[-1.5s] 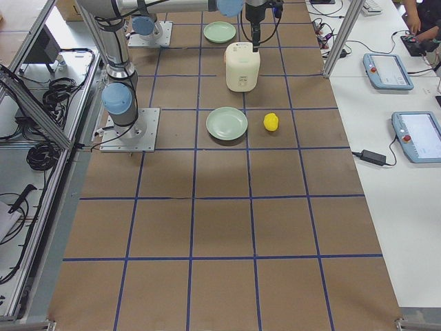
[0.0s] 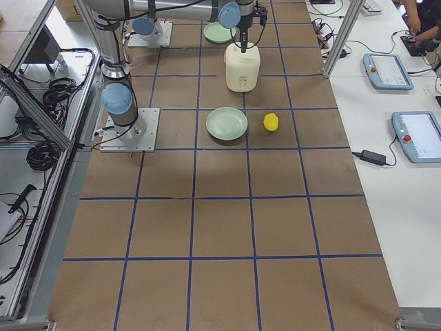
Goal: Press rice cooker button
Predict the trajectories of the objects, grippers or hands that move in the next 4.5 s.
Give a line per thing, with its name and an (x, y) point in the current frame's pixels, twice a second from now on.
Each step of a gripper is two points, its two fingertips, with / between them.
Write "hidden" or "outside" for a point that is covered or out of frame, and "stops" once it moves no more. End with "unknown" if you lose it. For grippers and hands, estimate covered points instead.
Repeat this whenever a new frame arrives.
cream rice cooker: (243, 67) (243, 67) (243, 67) (243, 67) (243, 67) (243, 67) (243, 67) (243, 63) (243, 60) (243, 56)
black robot gripper: (243, 53)/(245, 53) (244, 56)/(246, 56) (245, 59)/(247, 59) (244, 59)/(246, 59) (243, 60)/(245, 60) (243, 61)/(245, 61) (243, 61)/(245, 61) (246, 56)/(249, 56) (250, 51)/(252, 51) (254, 46)/(256, 46)

